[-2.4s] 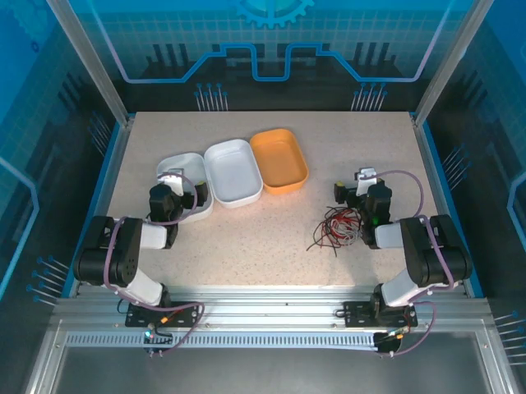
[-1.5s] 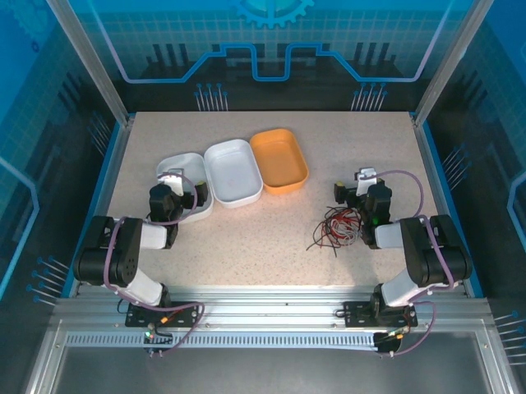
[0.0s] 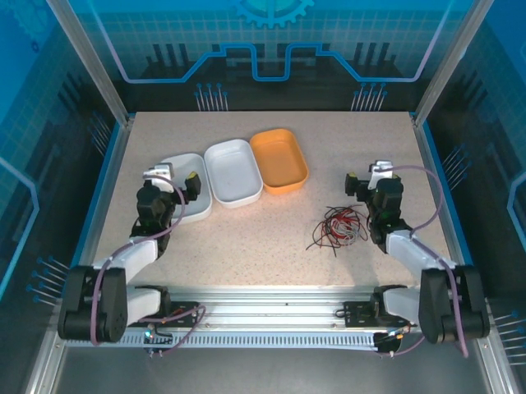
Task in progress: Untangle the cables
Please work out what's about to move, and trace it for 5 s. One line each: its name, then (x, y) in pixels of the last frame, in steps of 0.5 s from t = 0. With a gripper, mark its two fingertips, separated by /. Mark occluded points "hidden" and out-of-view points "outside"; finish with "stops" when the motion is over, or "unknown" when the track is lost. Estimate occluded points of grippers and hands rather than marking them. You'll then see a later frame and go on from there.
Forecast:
tangled cable bundle: (338, 228) (338, 228) (338, 228) (338, 228) (335, 228) (331, 229) (327, 230) (327, 230) (327, 230) (327, 229) (323, 228)
red cable: (342, 222) (342, 222) (342, 222) (342, 222) (339, 223) (334, 220) (328, 211) (325, 206) (322, 202) (320, 198) (301, 179)
red cable: (339, 226) (339, 226) (339, 226) (339, 226) (338, 227) (334, 227) (330, 226) (330, 226) (330, 226) (330, 225) (326, 224)
red cable: (344, 224) (344, 224) (344, 224) (344, 224) (341, 225) (337, 226) (334, 224) (334, 224) (334, 224) (333, 224) (329, 222)
robot's left gripper: (165, 174)/(193, 174) (187, 174)/(214, 175) (238, 207)/(262, 211) (273, 211)/(295, 219) (275, 211)/(297, 220) (277, 213)/(298, 222) (286, 210)/(298, 218) (306, 198)/(314, 206) (316, 193)/(321, 198) (322, 188)/(322, 188) (305, 167)/(305, 167)
robot's right gripper: (354, 174)/(384, 176) (352, 195)/(377, 198) (355, 227)/(372, 230) (348, 224)/(365, 226) (342, 224)/(348, 224) (329, 212)/(329, 212) (324, 197)/(324, 197) (320, 192)/(320, 192) (314, 189)/(314, 189) (316, 188)/(316, 188) (322, 190)/(340, 189)

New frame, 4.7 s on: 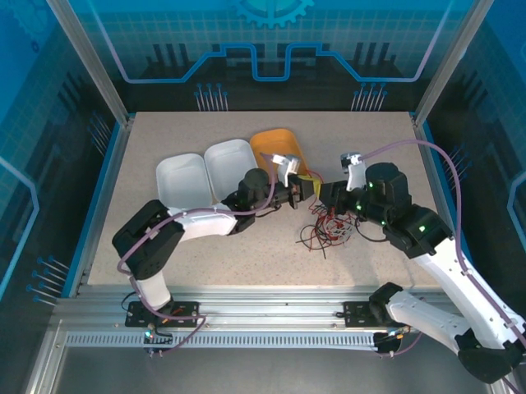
tangled cable bundle: (327, 229) (321, 227) (299, 228) stops
red cable: (319, 195) (288, 168) (279, 167) (260, 165) (203, 160) (185, 163) (182, 177) (184, 185) stops
red cable: (330, 225) (324, 223) (301, 224) stops
red cable: (333, 223) (327, 222) (305, 221) stops
robot's left gripper: (318, 182)/(318, 182) (297, 157)/(297, 157) (292, 158)/(292, 158) (279, 157)/(279, 157) (206, 141)/(206, 141) (180, 151)/(180, 151) (175, 165)/(175, 165) (169, 185)/(174, 183) (160, 180)/(177, 174) (173, 181)/(196, 169) (185, 178)/(204, 168)
robot's right gripper: (319, 187)/(319, 187) (330, 190)/(351, 191) (330, 215)/(347, 219) (305, 225)/(321, 225) (304, 224)/(317, 224) (304, 223)/(317, 223) (303, 221)/(316, 221) (303, 219)/(316, 220) (304, 217)/(317, 218) (302, 218)/(313, 218) (303, 204)/(303, 204)

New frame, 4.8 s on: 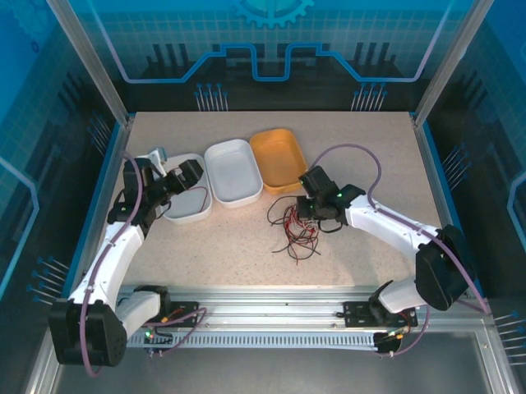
red cable: (299, 224) (299, 216) (300, 210) (298, 208) (296, 207) (295, 206) (290, 204) (284, 202) (280, 201) (274, 199) (259, 197)
robot's left gripper: (179, 178)/(199, 166) (207, 176)/(226, 173) (250, 180)/(262, 187) (286, 190)/(294, 201) (297, 188)/(302, 196) (297, 184)/(300, 187) (294, 182)/(294, 182) (285, 182)/(285, 182) (280, 183)/(280, 183) (273, 178)/(273, 178) (253, 172)/(253, 172)
robot's right gripper: (304, 209)/(304, 209) (306, 199)/(306, 199) (314, 190)/(314, 190) (306, 190)/(306, 190) (302, 190)/(302, 190) (303, 191)/(303, 191) (309, 192)/(312, 191) (310, 194)/(320, 192) (314, 205)/(324, 205) (307, 213)/(317, 213) (305, 215)/(316, 214)

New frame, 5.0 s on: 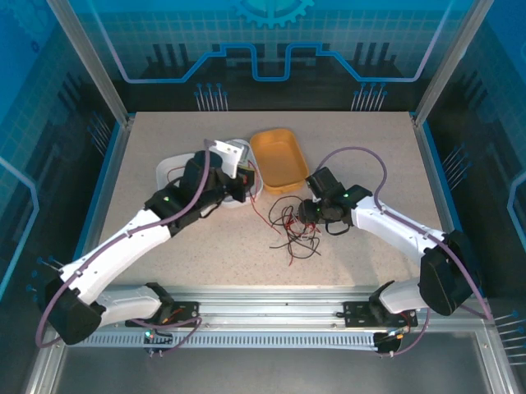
red cable: (259, 197) (205, 170) (181, 170) (178, 174) (181, 177) (183, 186) stops
robot's left gripper: (254, 172)/(254, 172) (192, 149)/(192, 149) (173, 155)/(173, 155) (171, 164)/(171, 164) (178, 168)/(178, 168) (176, 179)/(177, 178) (169, 180)/(180, 177) (163, 172)/(192, 166) (196, 185)/(221, 180) stops
robot's right gripper: (305, 215)/(316, 214) (305, 211)/(317, 210) (304, 210)/(320, 209) (306, 208)/(323, 208) (307, 210)/(325, 209) (308, 209)/(325, 208) (307, 208)/(324, 208) (309, 209)/(325, 209) (302, 213)/(314, 213) (295, 208)/(305, 208) (297, 208)/(300, 208)

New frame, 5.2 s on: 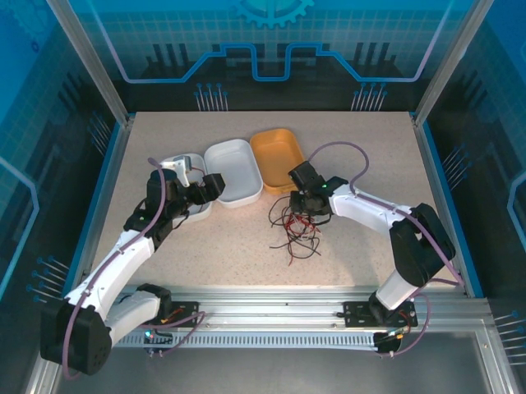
red cable: (301, 222) (301, 220) (306, 210) (304, 205) (300, 203) (298, 200) (297, 197) (295, 193) (286, 184) (261, 172) (224, 165)
robot's left gripper: (197, 184)/(221, 178) (200, 186)/(224, 181) (224, 187)/(246, 190) (260, 195)/(277, 206) (282, 194)/(291, 197) (297, 194)/(302, 196) (303, 194)/(303, 194) (296, 185)/(296, 185) (288, 182)/(288, 182) (248, 157)/(248, 157) (209, 153)/(209, 153)
robot's right gripper: (297, 207)/(302, 208) (299, 210)/(299, 210) (308, 192)/(308, 192) (308, 188)/(308, 188) (298, 190)/(298, 190) (296, 191)/(296, 191) (301, 192)/(309, 190) (324, 188)/(339, 188) (333, 194)/(354, 197) (320, 200)/(350, 204) (320, 203)/(350, 206)

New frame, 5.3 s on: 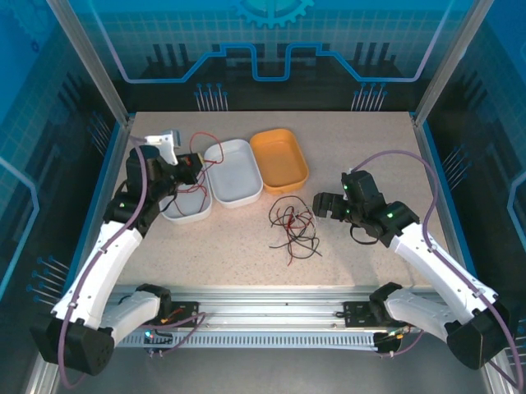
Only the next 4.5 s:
red cable: (202, 162) (197, 163) (191, 165) (186, 174) (186, 182) (186, 186) (185, 188) (185, 191) (185, 194) (186, 196)
robot's left gripper: (199, 156)/(199, 156) (194, 158)/(194, 158) (187, 159)/(187, 159) (183, 169)/(183, 169) (185, 177)/(185, 177) (185, 182)/(185, 182) (173, 184)/(185, 179) (162, 180)/(180, 173) (174, 182)/(188, 177) (192, 206)/(198, 204)

